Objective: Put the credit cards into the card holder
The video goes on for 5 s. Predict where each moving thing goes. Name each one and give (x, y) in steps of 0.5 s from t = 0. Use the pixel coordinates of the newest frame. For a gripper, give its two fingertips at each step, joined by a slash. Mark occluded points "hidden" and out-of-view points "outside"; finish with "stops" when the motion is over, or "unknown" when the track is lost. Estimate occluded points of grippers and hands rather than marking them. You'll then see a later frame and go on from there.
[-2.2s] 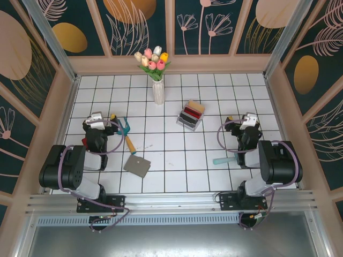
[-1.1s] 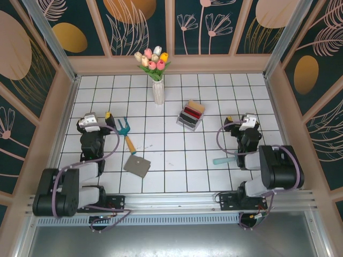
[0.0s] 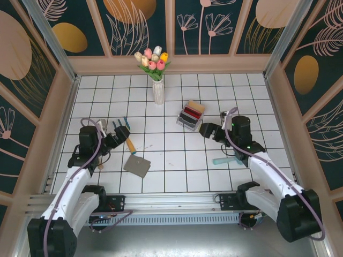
grey card holder wallet: (137, 166) (137, 166) (148, 165) (167, 161) (174, 158) (174, 158) (175, 157) stops
robot's left gripper: (117, 138)/(128, 130) (131, 156)/(146, 149) (144, 163)/(159, 158) (175, 153)/(189, 153) (154, 161)/(168, 156) (162, 161)/(173, 156) (169, 156)/(176, 153) (171, 153)/(171, 153) (171, 154)/(172, 154) (170, 155)/(170, 155) (167, 152)/(167, 151)
robot's right gripper: (200, 127)/(211, 130) (185, 130)/(197, 132) (186, 130)/(198, 132) (198, 137)/(208, 141) (187, 147)/(191, 148) (180, 155)/(182, 156) (183, 158)/(184, 159) (183, 153)/(186, 154) (176, 152)/(181, 152) (179, 154)/(183, 153) (190, 151)/(197, 151)

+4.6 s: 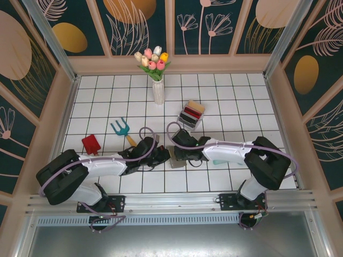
clear stand with cards: (191, 116) (191, 116) (191, 116) (191, 116) (191, 116) (191, 116) (191, 116) (191, 116) (191, 115) (188, 118) (181, 122)
gold credit card: (196, 107) (196, 107) (196, 107) (196, 107) (196, 107) (196, 107) (196, 107) (196, 107) (196, 107) (194, 112) (189, 119)
robot's left gripper: (169, 155)/(170, 154) (167, 152)/(168, 152) (169, 153)/(169, 153) (162, 153)/(171, 150) (164, 150)/(175, 147) (166, 150)/(171, 149) (171, 148)/(182, 147) (167, 135)/(179, 130) (171, 128)/(181, 120) (171, 126)/(181, 118) (165, 127)/(172, 123)
robot's right gripper: (180, 153)/(183, 153) (187, 146)/(196, 147) (182, 152)/(187, 152) (184, 146)/(184, 146) (179, 145)/(180, 145) (185, 145)/(186, 145) (192, 150)/(196, 152) (209, 112)/(220, 118) (199, 97)/(209, 102) (192, 110)/(199, 116) (188, 117)/(199, 120)

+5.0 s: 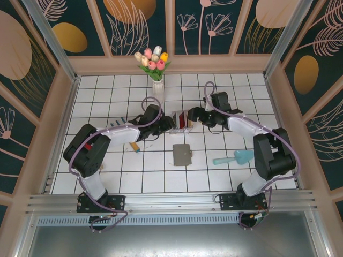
clear stand with cards: (181, 122) (181, 122) (181, 122) (184, 126) stops
gold credit card: (189, 119) (189, 119) (189, 119) (192, 122) (192, 123) (192, 123) (192, 122) (192, 121) (190, 128) (188, 140) (188, 147)
robot's left gripper: (165, 127)/(172, 123) (167, 119)/(172, 117) (170, 121)/(172, 120) (173, 127)/(175, 126) (172, 130)/(176, 127) (173, 129)/(175, 128) (173, 129)/(175, 128) (173, 129)/(175, 128) (173, 129)/(175, 127) (165, 127)/(172, 124) (160, 141)/(168, 138)
robot's right gripper: (188, 116)/(199, 120) (190, 115)/(202, 119) (192, 116)/(204, 119) (190, 116)/(202, 117) (190, 118)/(201, 117) (191, 119)/(203, 117) (192, 117)/(201, 115) (193, 116)/(197, 115) (194, 111)/(195, 111) (194, 125)/(194, 125) (190, 148)/(190, 148)

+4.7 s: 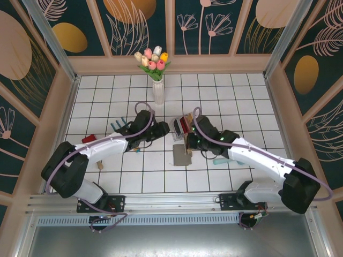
grey card holder wallet: (182, 155) (181, 155) (181, 155) (180, 155) (179, 154) (177, 154) (175, 154) (175, 154) (174, 154) (174, 154) (171, 154)
gold credit card: (187, 145) (188, 149) (190, 152) (190, 153) (187, 151) (185, 150) (183, 150) (181, 150) (181, 149) (184, 150) (185, 152)
robot's left gripper: (161, 132)/(168, 128) (163, 143)/(171, 140) (166, 148)/(174, 145) (169, 151)/(175, 149) (170, 153)/(175, 151) (169, 149)/(179, 146) (169, 149)/(179, 146) (169, 149)/(178, 146) (172, 146)/(175, 145) (169, 145)/(169, 145) (158, 147)/(159, 147)
robot's right gripper: (189, 140)/(189, 140) (193, 148)/(193, 148) (195, 148)/(196, 148) (193, 149)/(193, 149) (190, 148)/(190, 148) (186, 146)/(186, 146) (182, 146)/(182, 146) (182, 146)/(182, 146) (181, 146)/(181, 146) (185, 143)/(185, 143) (185, 149)/(185, 149)

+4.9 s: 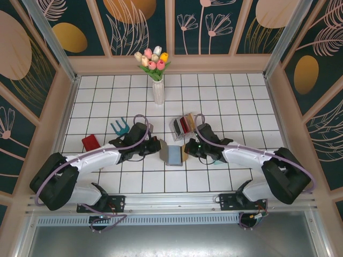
grey card holder wallet: (171, 154) (172, 155) (172, 156) (173, 157) (173, 157) (174, 157) (175, 157) stops
gold credit card: (185, 153) (185, 151) (185, 150) (186, 148) (189, 148) (188, 150) (181, 150) (176, 152) (176, 152) (177, 149) (181, 149)
robot's left gripper: (160, 146)/(160, 146) (150, 154)/(151, 154) (157, 155)/(157, 155) (159, 153)/(159, 153) (159, 153)/(159, 153) (158, 154)/(159, 153) (160, 154)/(160, 154) (161, 155)/(162, 154) (158, 156)/(163, 153) (163, 154)/(164, 153) (163, 154)/(164, 153)
robot's right gripper: (186, 149)/(186, 150) (184, 148)/(184, 148) (182, 148)/(182, 148) (187, 145)/(187, 145) (190, 144)/(190, 144) (189, 147)/(189, 147) (180, 145)/(180, 145) (176, 150)/(176, 150) (176, 149)/(176, 149) (177, 144)/(178, 144) (182, 147)/(182, 147)

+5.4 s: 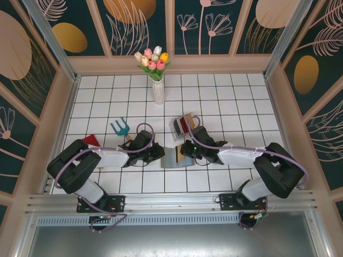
gold credit card: (181, 153) (180, 154) (178, 156) (177, 157) (175, 157) (173, 158) (172, 158) stops
robot's left gripper: (163, 154)/(164, 153) (163, 154)/(164, 153) (163, 154)/(164, 153) (161, 154)/(163, 153) (160, 155)/(160, 155) (160, 155)/(160, 155) (161, 155)/(161, 155) (155, 153)/(158, 152) (171, 152)/(173, 151) (171, 154)/(172, 153) (165, 149)/(170, 147)
robot's right gripper: (182, 150)/(182, 150) (181, 150)/(181, 150) (181, 154)/(181, 154) (180, 154)/(180, 154) (176, 154)/(176, 154) (173, 154)/(177, 155) (175, 156)/(176, 157) (178, 153)/(181, 153) (181, 155)/(183, 155) (192, 155)/(194, 155) (181, 131)/(186, 131)

